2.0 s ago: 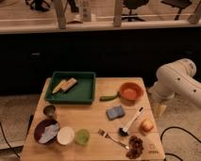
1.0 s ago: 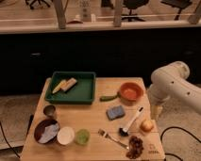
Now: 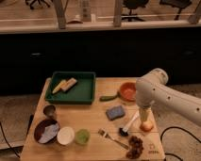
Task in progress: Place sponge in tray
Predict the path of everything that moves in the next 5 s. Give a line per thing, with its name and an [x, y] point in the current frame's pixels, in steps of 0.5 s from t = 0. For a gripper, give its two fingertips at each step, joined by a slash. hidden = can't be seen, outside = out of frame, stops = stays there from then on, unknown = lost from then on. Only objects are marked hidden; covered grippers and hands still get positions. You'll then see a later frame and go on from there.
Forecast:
robot's right gripper: [144, 121]/[135, 100] [140, 120]/[131, 100] [137, 120]/[127, 100] [134, 119]/[123, 101] [131, 119]/[121, 101] [129, 120]/[119, 102] [129, 121]/[118, 104] [128, 122]/[118, 105] [128, 123]/[119, 105] stops

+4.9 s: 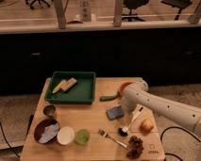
blue sponge: [115, 113] [115, 113] [115, 113] [115, 113] [115, 113] [115, 113] [115, 113] [113, 111] [110, 110] [107, 108] [104, 106]
robot's right gripper: [127, 124]/[119, 106] [127, 124]/[120, 106] [127, 124]/[120, 106] [127, 124]/[120, 106] [128, 121]/[119, 103] [127, 121]/[117, 103] [125, 121]/[116, 104] [121, 118]/[116, 109] [118, 114]/[117, 113] [118, 114]/[117, 113] [116, 110]/[116, 109]

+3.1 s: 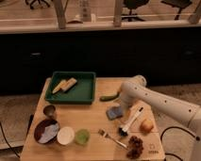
blue sponge: [115, 113] [112, 111] [109, 109] [106, 107] [103, 106] [100, 104] [98, 102] [95, 100] [92, 98] [89, 97] [86, 95]
robot's right gripper: [125, 121]/[116, 104] [120, 117]/[116, 111] [118, 114]/[117, 113] [118, 114]/[117, 113] [115, 109]/[115, 108] [110, 103]/[109, 102] [102, 98]/[102, 97] [96, 94]/[95, 94] [92, 93]/[91, 92] [89, 92]/[88, 91] [89, 92]/[88, 91]

